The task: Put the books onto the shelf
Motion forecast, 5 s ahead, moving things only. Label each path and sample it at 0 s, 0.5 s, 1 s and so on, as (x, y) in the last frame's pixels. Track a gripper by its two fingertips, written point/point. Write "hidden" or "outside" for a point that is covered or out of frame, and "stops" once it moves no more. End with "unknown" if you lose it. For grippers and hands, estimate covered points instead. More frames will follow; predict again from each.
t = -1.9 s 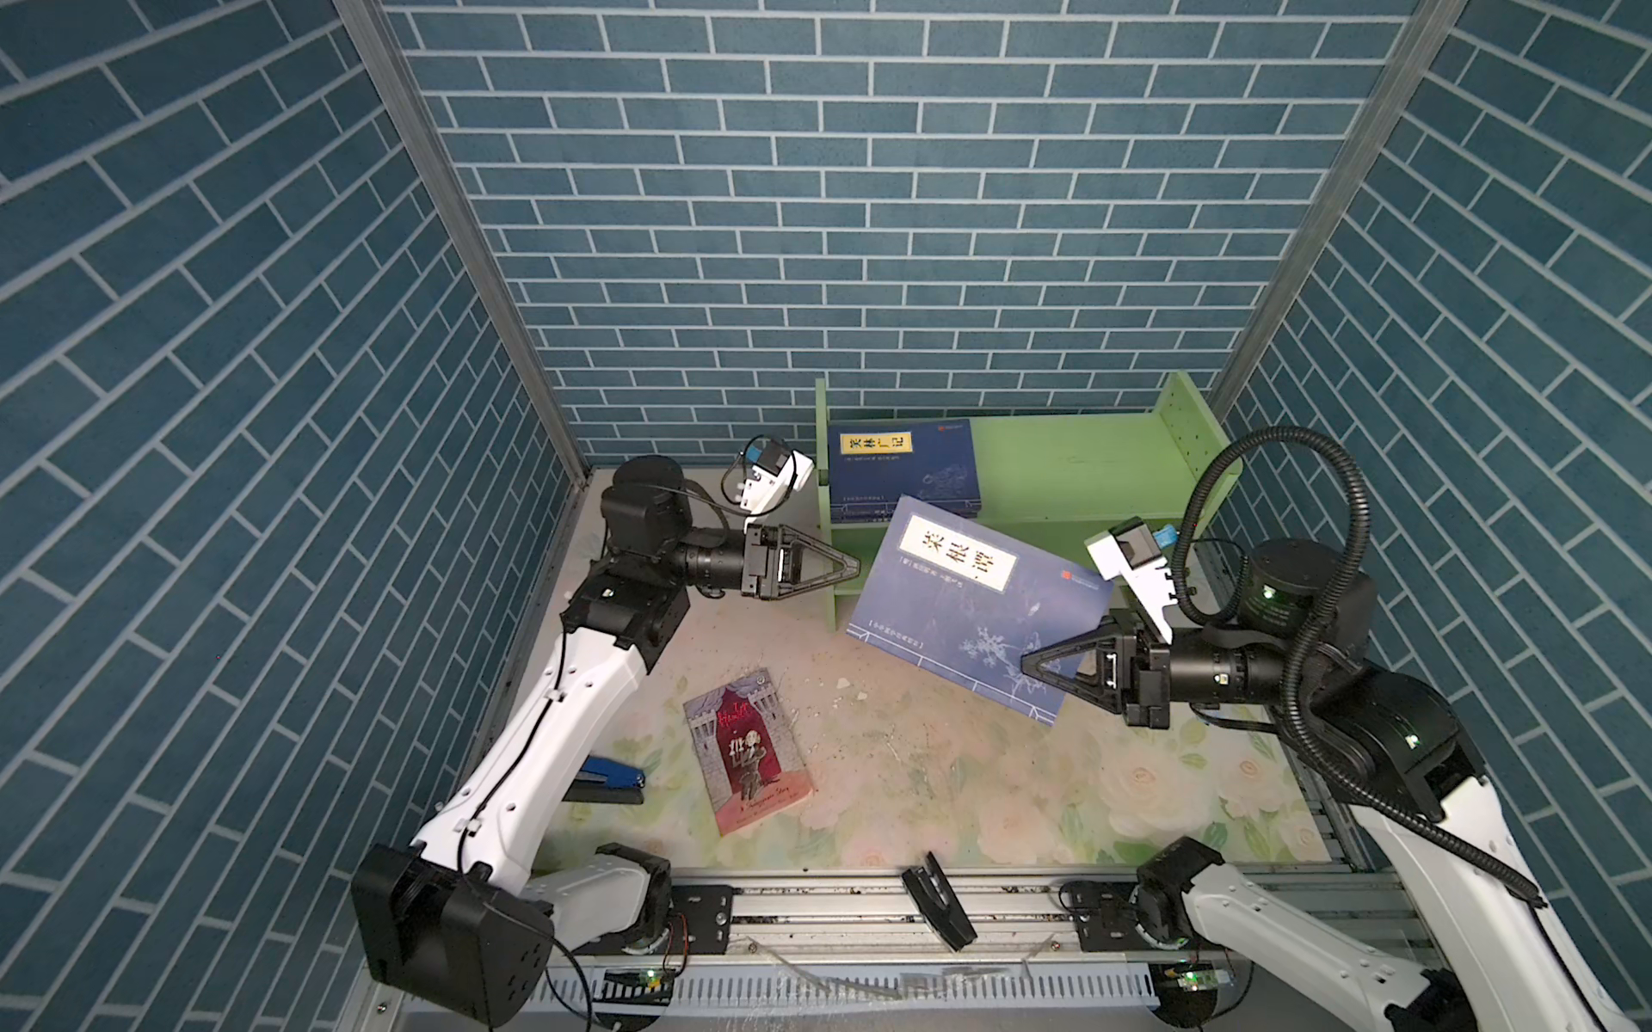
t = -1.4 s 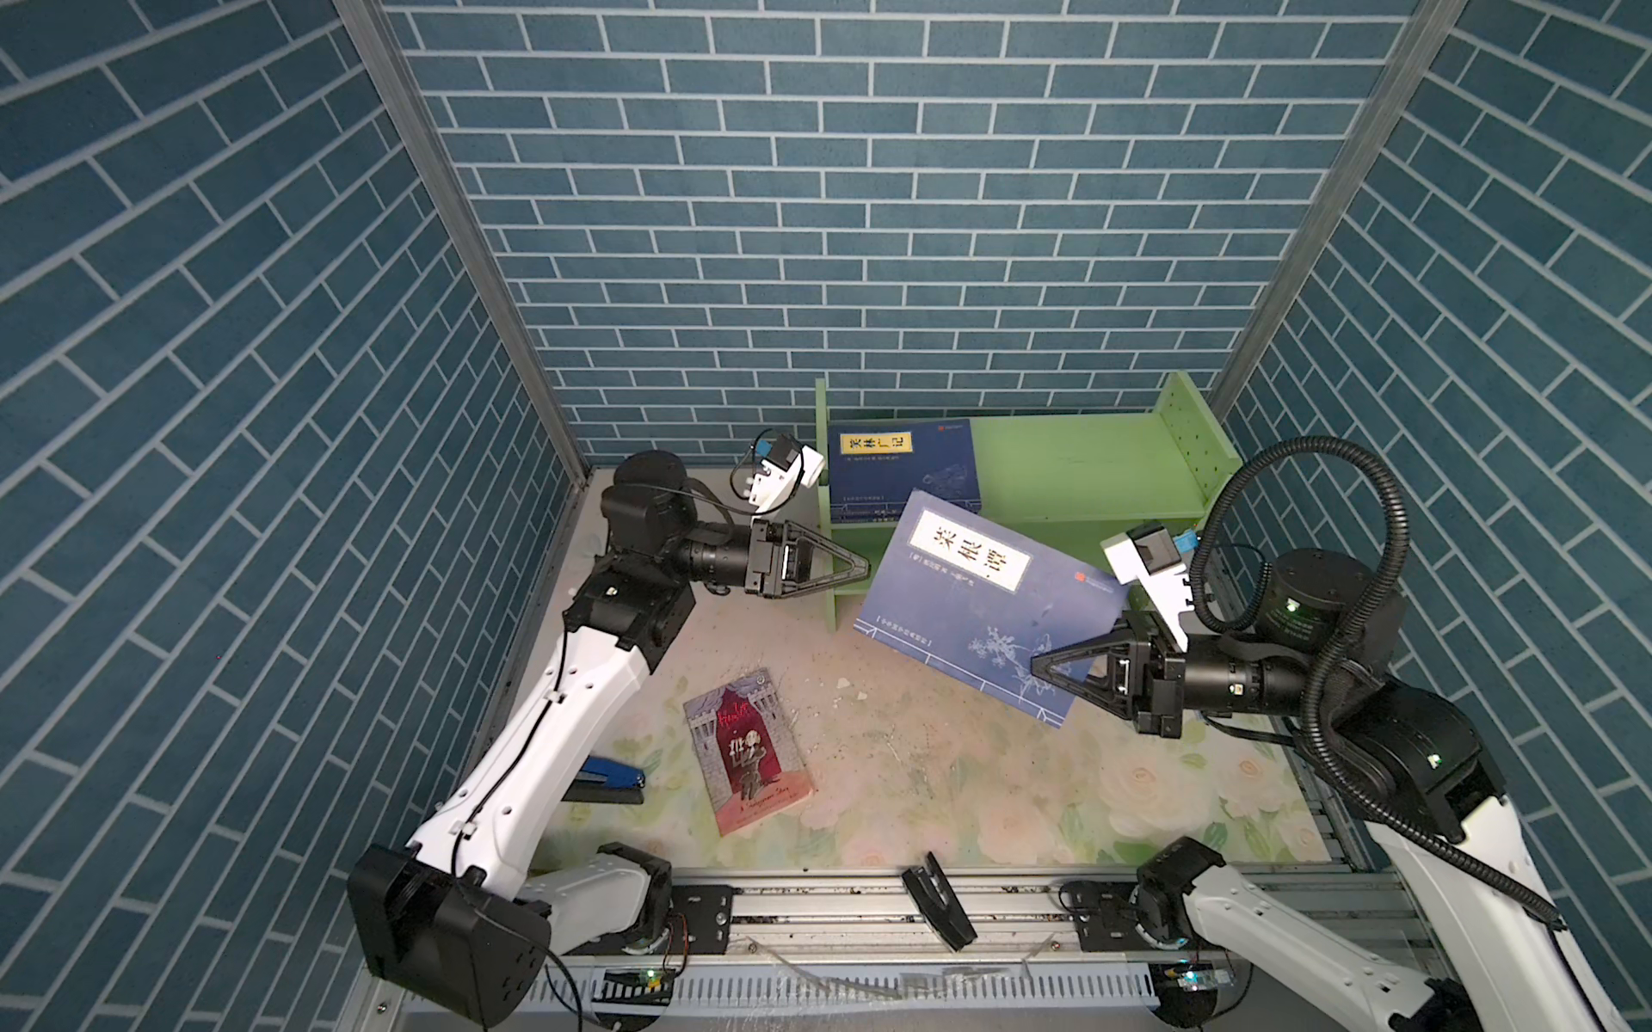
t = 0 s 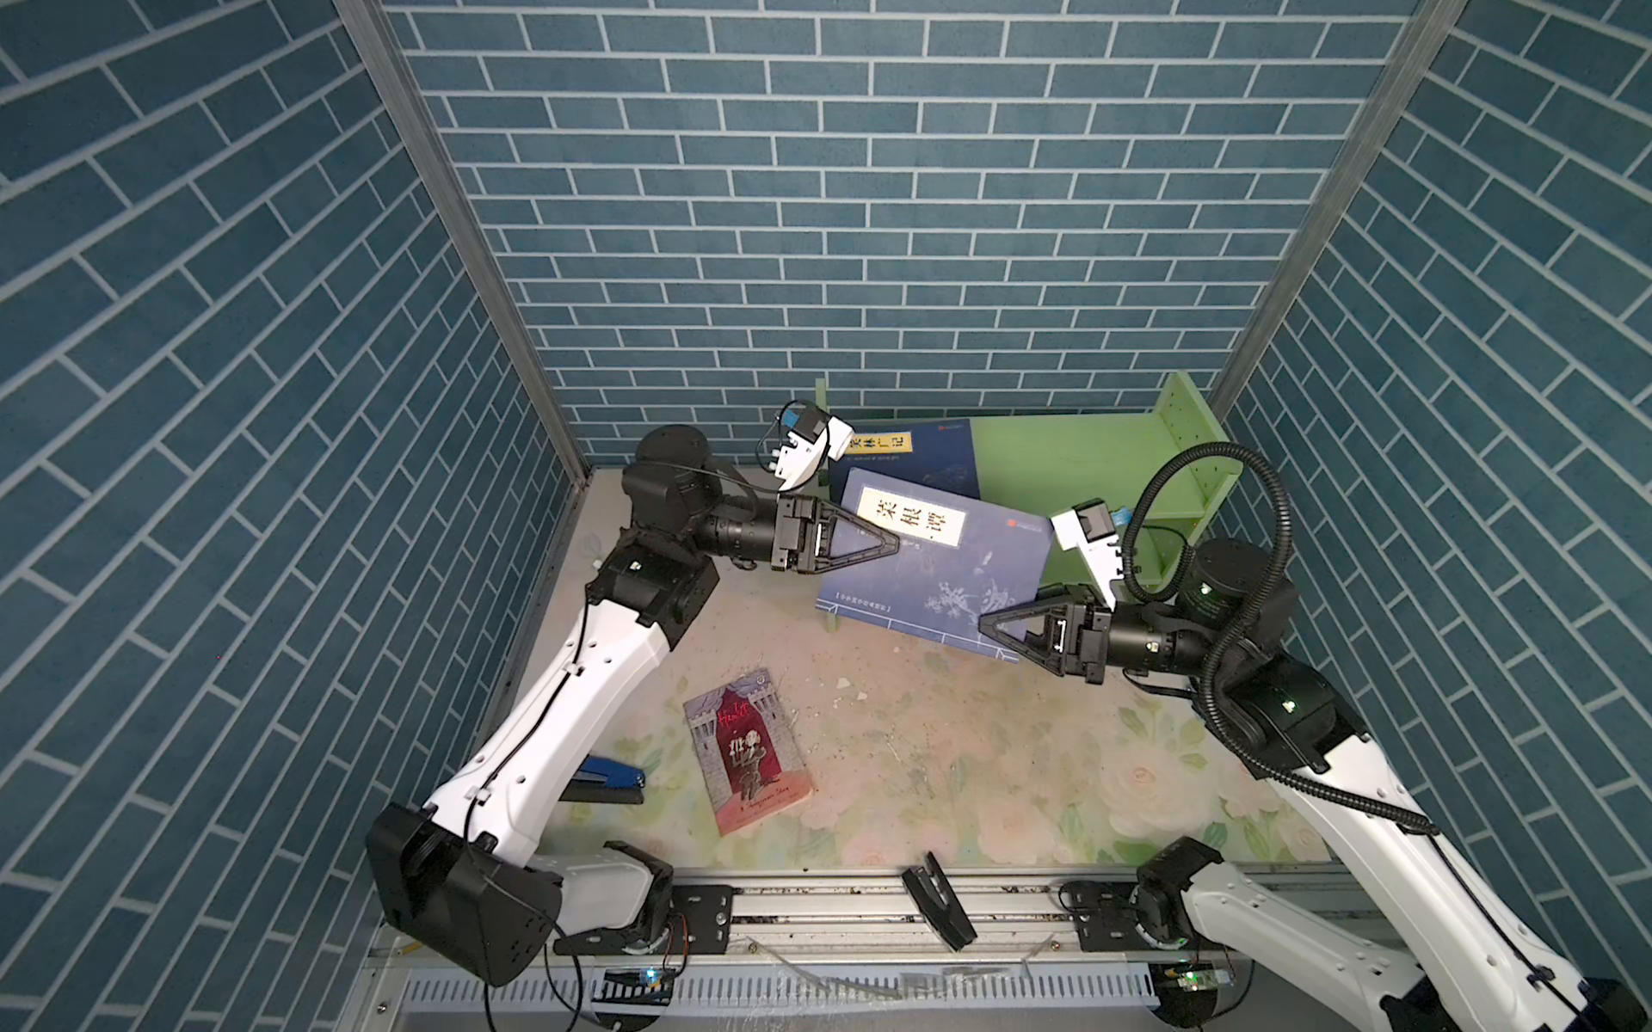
blue book with yellow label: (934, 562) (930, 550) (927, 533) (932, 500) (941, 465) (924, 454) stops
robot's left gripper: (896, 542)/(895, 542) (887, 526)/(887, 526) (884, 524)/(884, 524) (796, 488)/(806, 483) (788, 489)/(798, 488) (793, 490)/(803, 489) (795, 491)/(804, 491) (794, 492)/(804, 493) (796, 496)/(805, 497) (795, 497)/(804, 500) (791, 505)/(808, 513)
robot's right gripper: (981, 622)/(981, 613) (985, 614)/(984, 606) (978, 600)/(978, 599) (989, 551)/(990, 550) (984, 510)/(986, 511) (978, 482)/(978, 484) (966, 476)/(967, 479) (968, 474)/(969, 477) (970, 473)/(971, 484) (973, 467)/(980, 483) (979, 471)/(991, 487)

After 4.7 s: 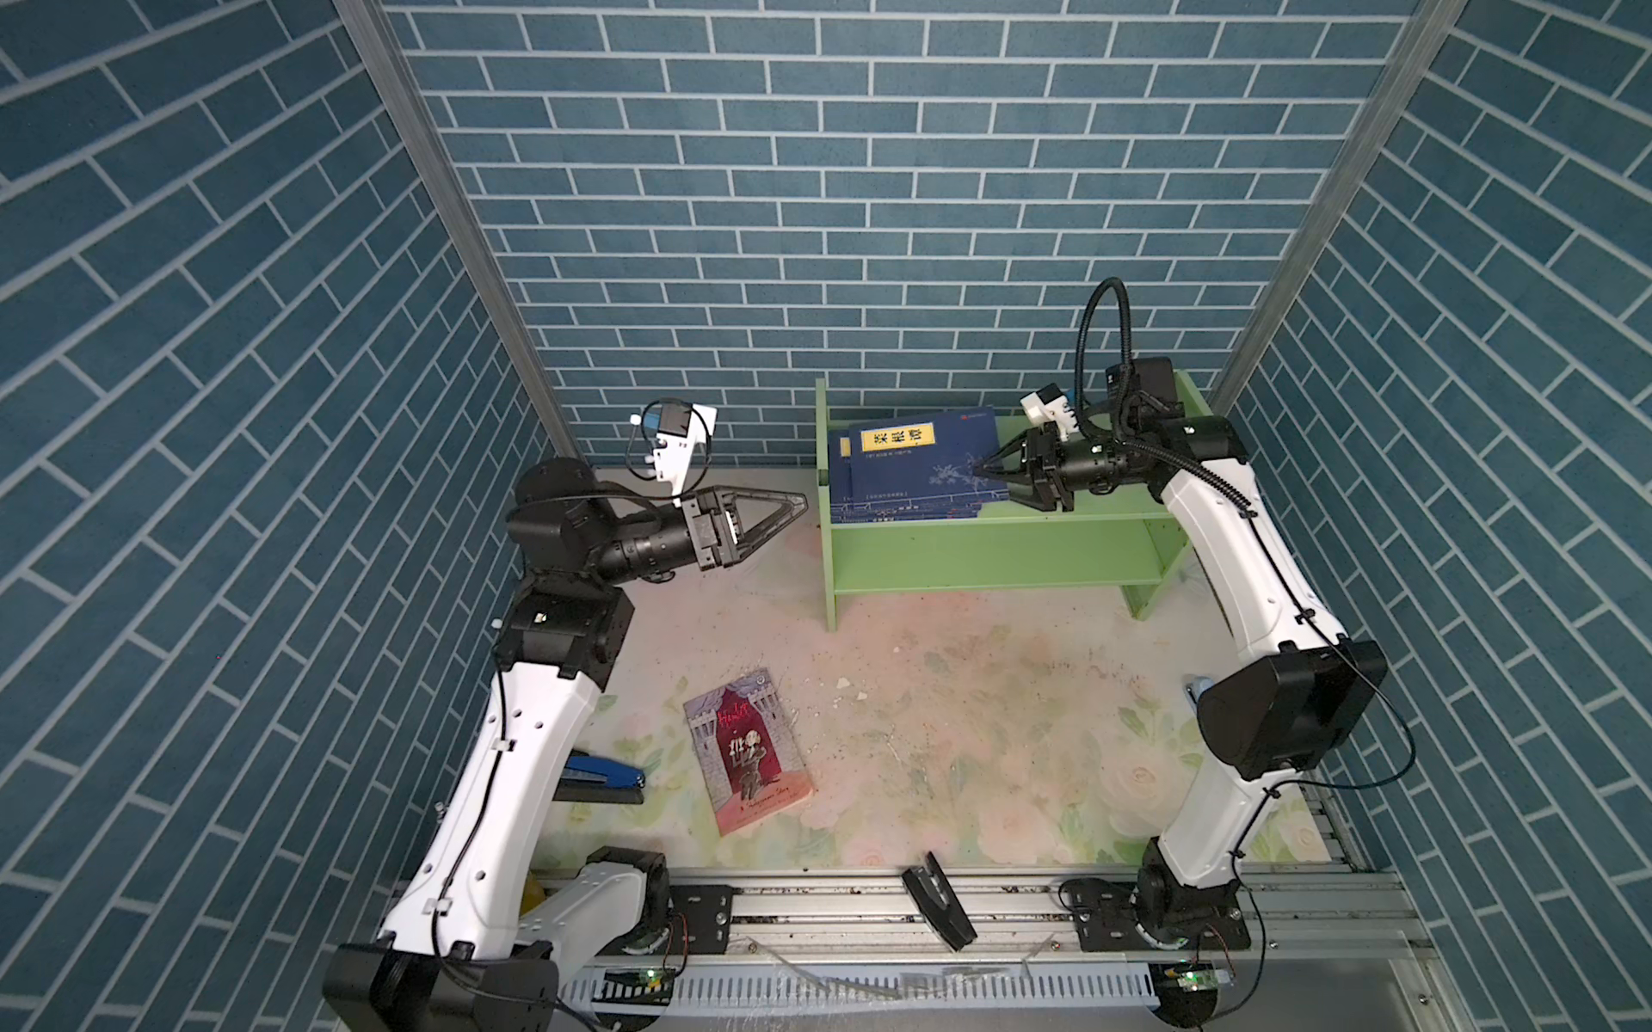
robot's left gripper: (795, 499)/(804, 501) (788, 506)/(815, 523) (816, 522)/(857, 559) (815, 508)/(858, 546) (816, 499)/(863, 538) (824, 507)/(870, 549) (824, 499)/(871, 541) (820, 488)/(870, 529) (803, 472)/(859, 516) (749, 444)/(817, 476) (755, 451)/(821, 480)
robot's right gripper: (976, 470)/(986, 486) (981, 471)/(995, 487) (986, 471)/(999, 484) (992, 467)/(1002, 476) (985, 467)/(990, 471) (984, 465)/(992, 471) (995, 459)/(1006, 467) (1008, 489)/(1022, 499) (946, 525)/(957, 531) (903, 546)/(911, 549) (891, 525)/(900, 527)

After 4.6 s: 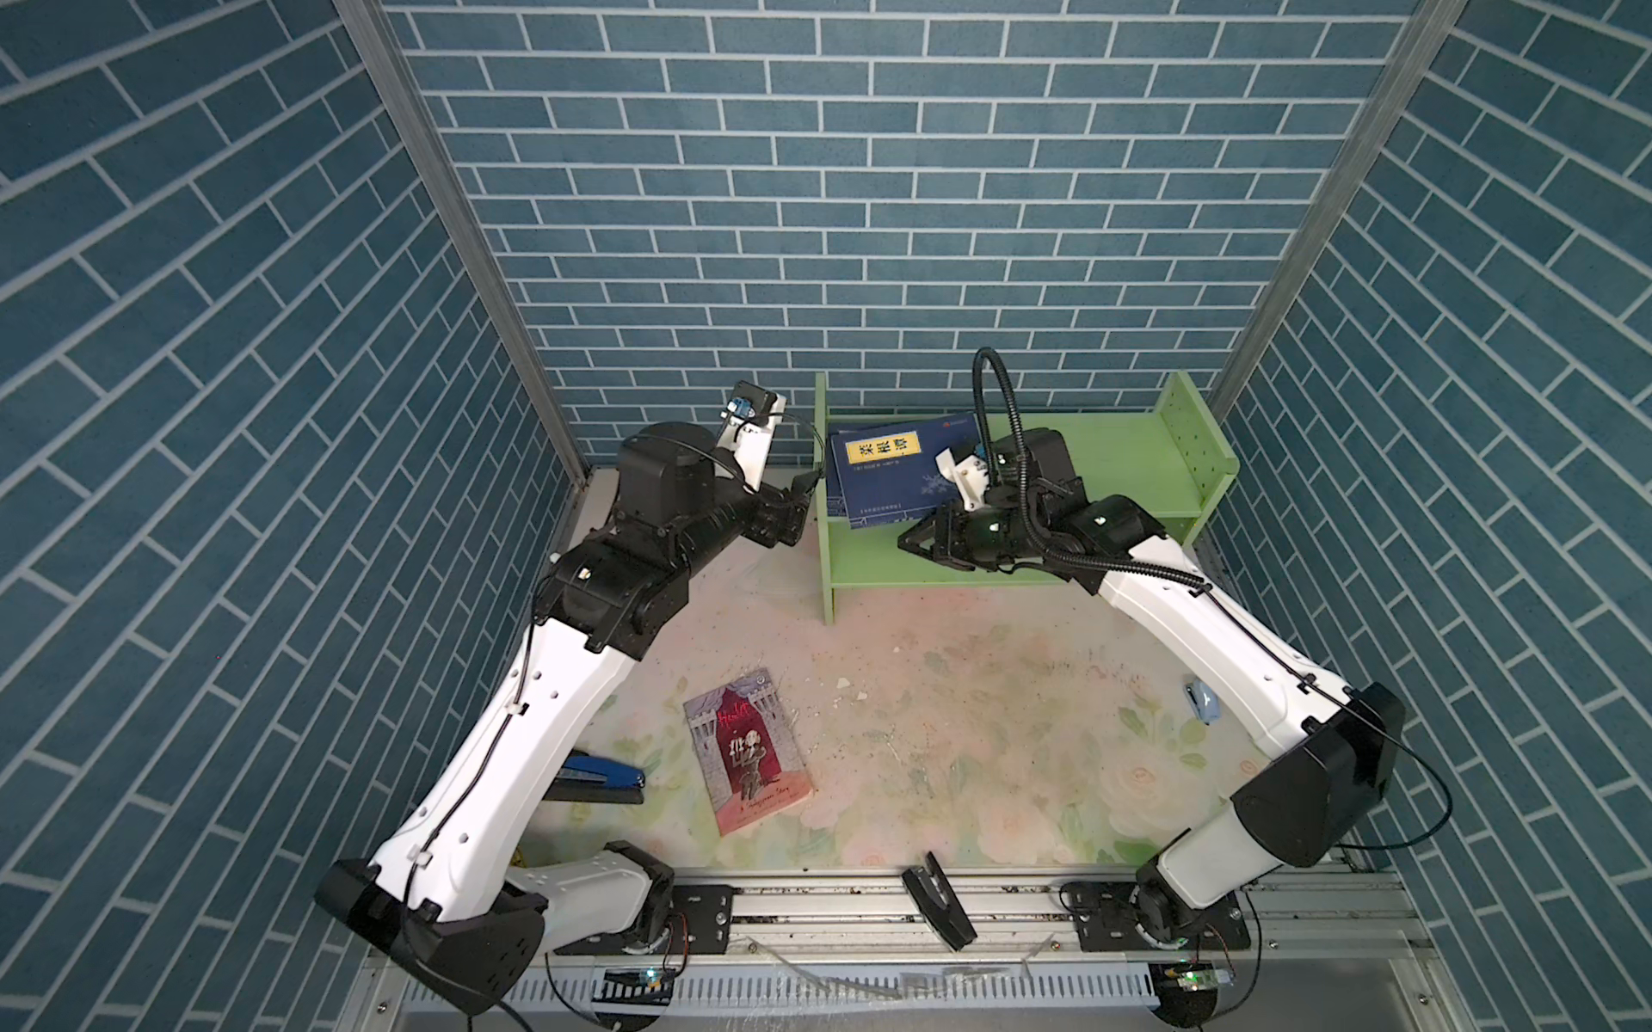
robot's left gripper: (749, 446)/(817, 476) (755, 453)/(821, 482) (756, 454)/(821, 482) (758, 457)/(822, 485) (758, 467)/(820, 501) (766, 480)/(824, 518) stops
robot's right gripper: (899, 542)/(908, 545) (890, 526)/(899, 529) (884, 514)/(892, 517) (876, 509)/(885, 512) (913, 495)/(923, 497) (999, 474)/(1008, 477) (988, 473)/(996, 476) stops

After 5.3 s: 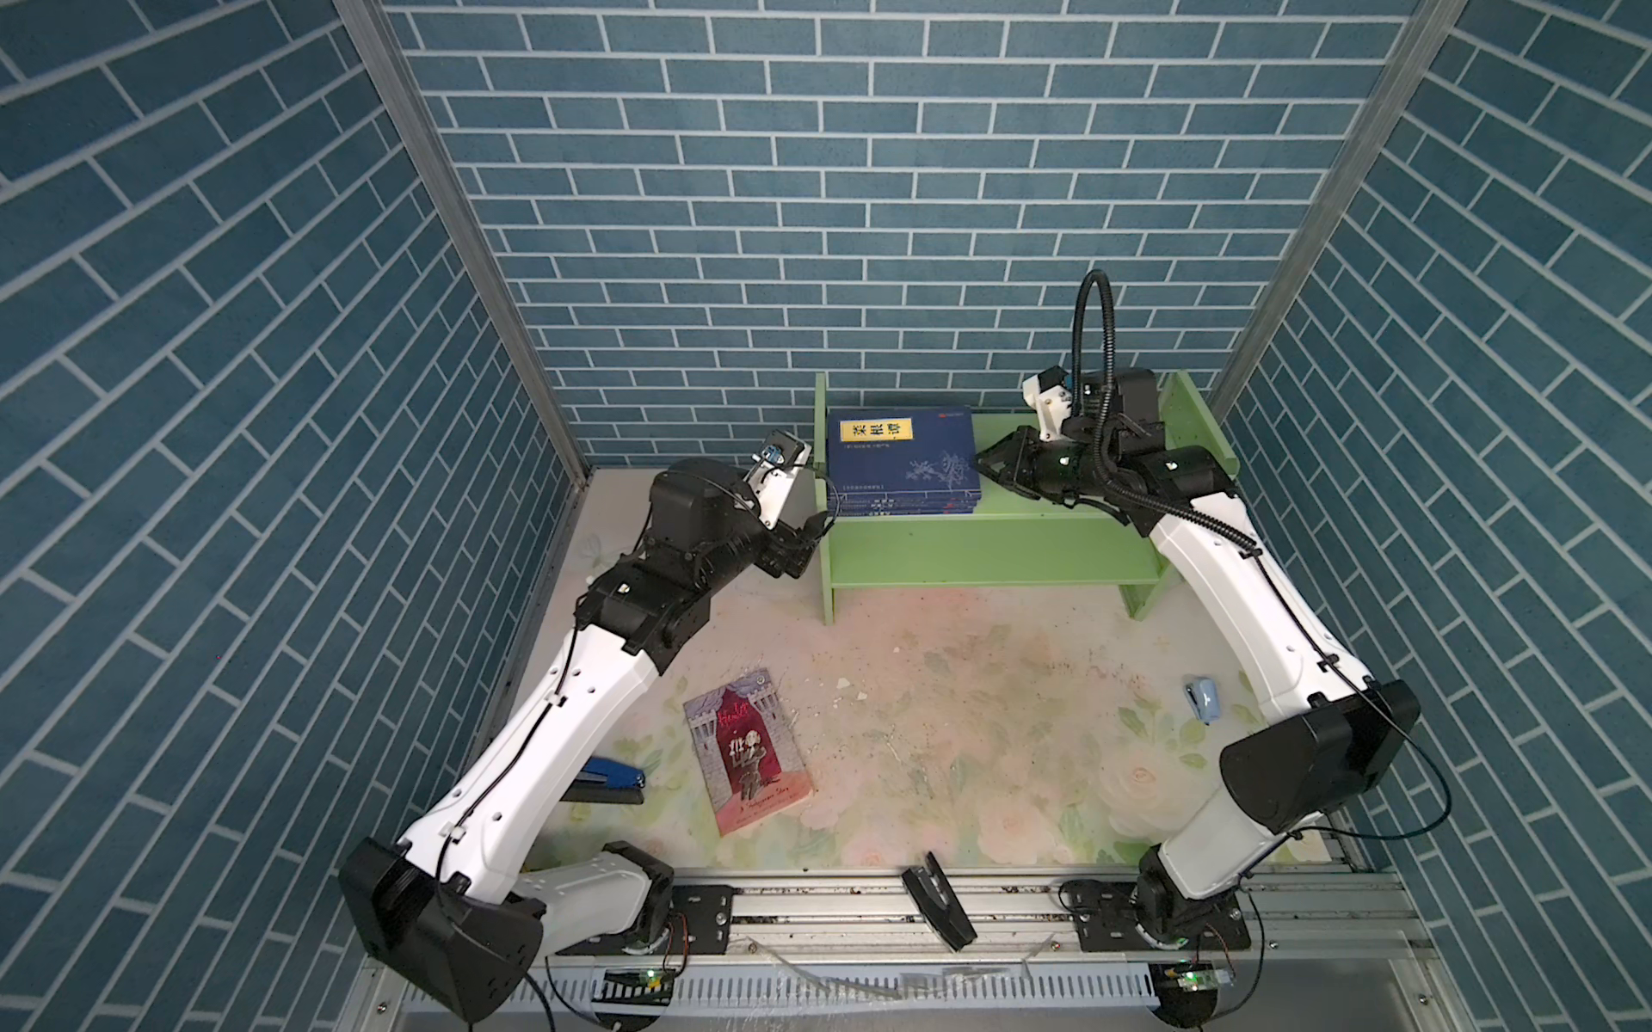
robot's left gripper: (765, 477)/(824, 515) (765, 477)/(824, 515) (765, 477)/(824, 515) (765, 477)/(824, 515) (760, 480)/(820, 518) (688, 575)/(752, 582) (701, 674)/(753, 652) (690, 729)/(745, 698) (684, 734)/(742, 707) (707, 730)/(763, 706) (726, 739)/(782, 719)
robot's right gripper: (973, 461)/(980, 464) (976, 460)/(983, 463) (973, 464)/(977, 466) (970, 462)/(972, 463) (970, 460)/(982, 465) (1053, 541)/(1069, 543) (1044, 649)/(1061, 649) (943, 721)/(964, 716) (868, 739)/(893, 731) (863, 732)/(888, 727) (852, 736)/(882, 732)

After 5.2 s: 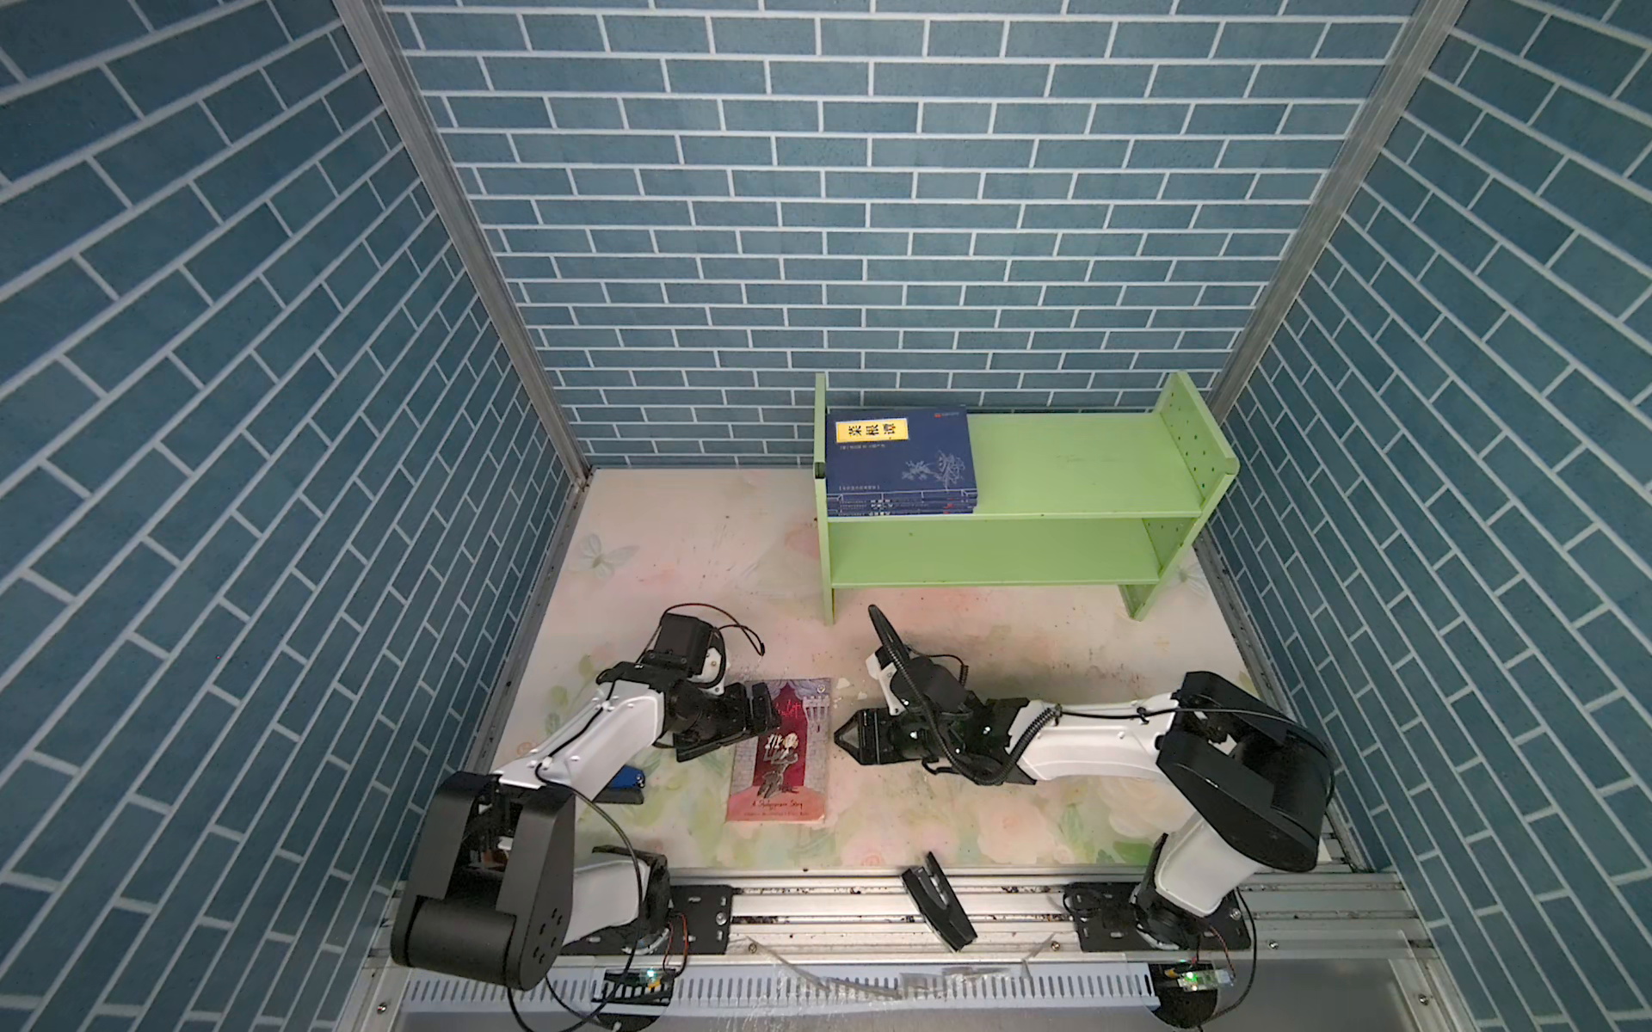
pink and red illustrated book: (780, 748) (790, 751) (795, 751) (826, 728) (849, 714) (854, 715) (854, 680) (855, 583) (836, 493) (834, 497) (899, 526)
robot's left gripper: (723, 742)/(780, 723) (749, 732)/(802, 716) (755, 734)/(806, 717) (749, 661)/(799, 657) (785, 675)/(817, 673) (821, 692)/(836, 690) (835, 671)/(837, 671) (834, 523)/(835, 524) (802, 471)/(802, 469) (802, 482)/(803, 480) (793, 533)/(810, 528)
robot's right gripper: (836, 738)/(865, 736) (818, 745)/(840, 745) (828, 745)/(829, 746) (849, 733)/(850, 732) (892, 709)/(893, 708) (889, 709)/(890, 708) (900, 694)/(921, 689) (977, 658)/(996, 646) (896, 603)/(907, 595) (860, 559)/(862, 556) (914, 567)/(914, 566)

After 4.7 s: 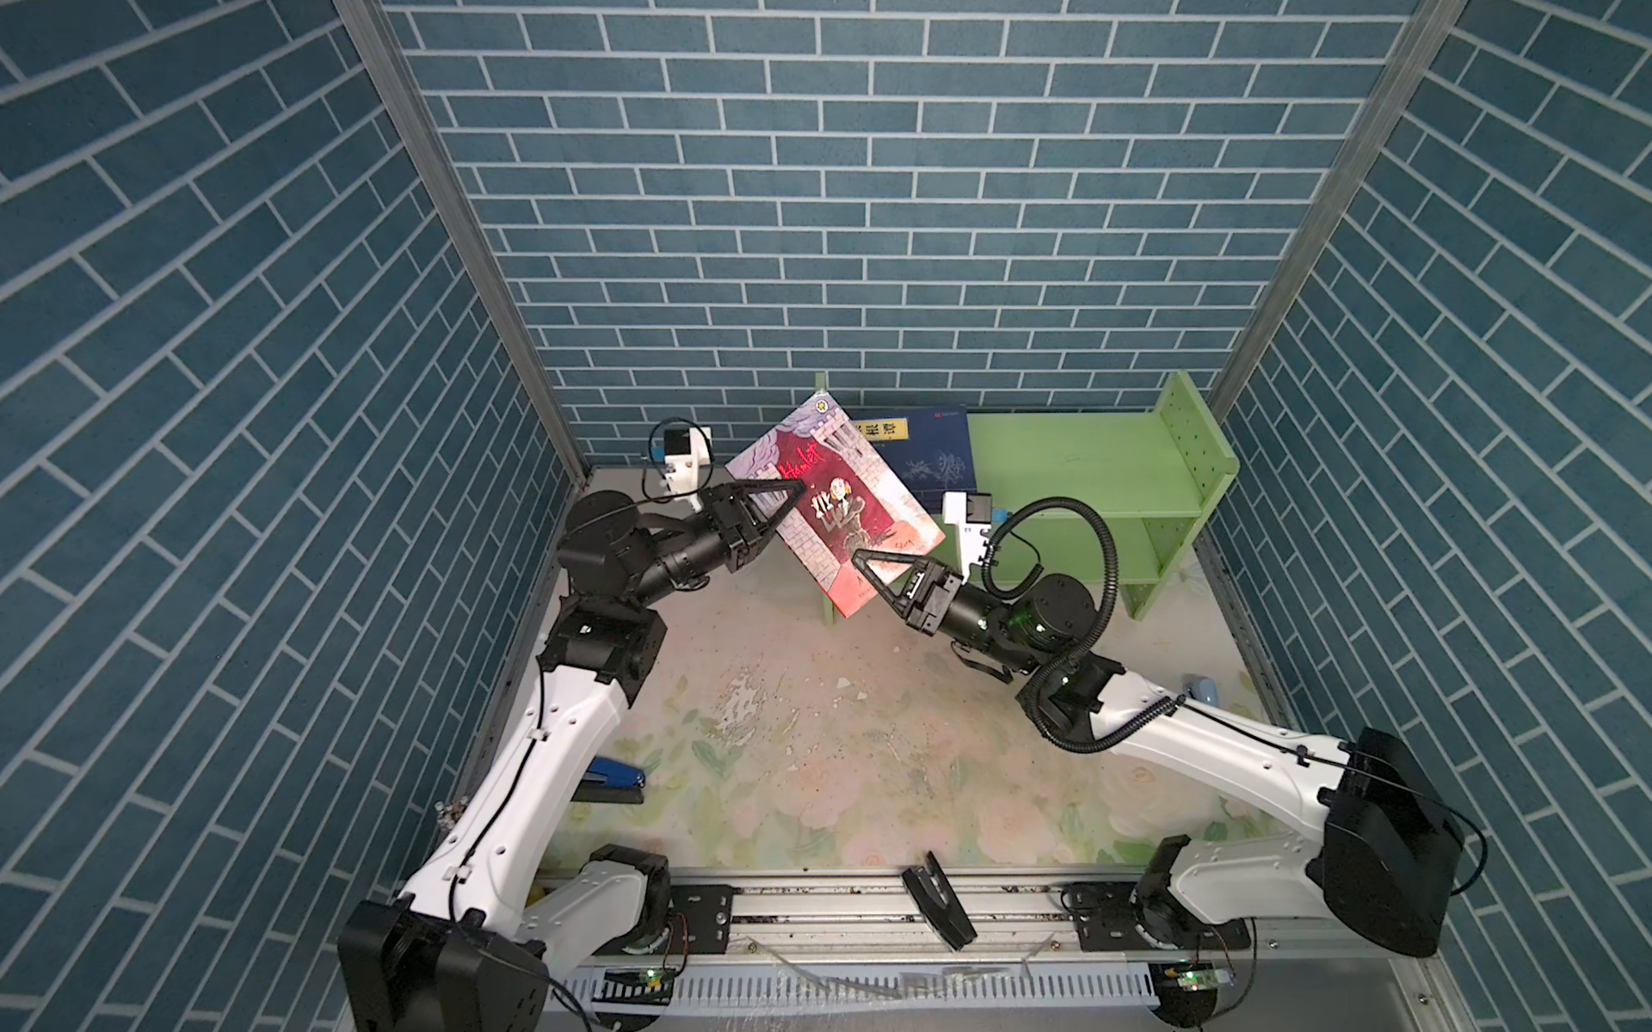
pink and red illustrated book: (834, 503) (942, 542) (931, 625) (922, 649) (919, 630) (917, 624) (916, 626) (952, 623) (956, 622) (942, 601) (934, 573)
robot's left gripper: (802, 492)/(804, 486) (793, 555)/(806, 560) (846, 628)/(842, 641) (861, 648)/(861, 649) (867, 617)/(868, 617) (867, 627)/(868, 627) (866, 628)/(867, 627) (817, 613)/(843, 616) (813, 592)/(837, 604) stops
robot's right gripper: (856, 556)/(857, 556) (970, 594)/(971, 593) (977, 684)/(978, 682) (967, 692)/(969, 685) (971, 697)/(976, 690) (982, 674)/(984, 671) (983, 660)/(983, 659) (1011, 666)/(1011, 666) (1004, 664)/(1005, 664) (989, 638)/(990, 639) (982, 606)/(983, 607)

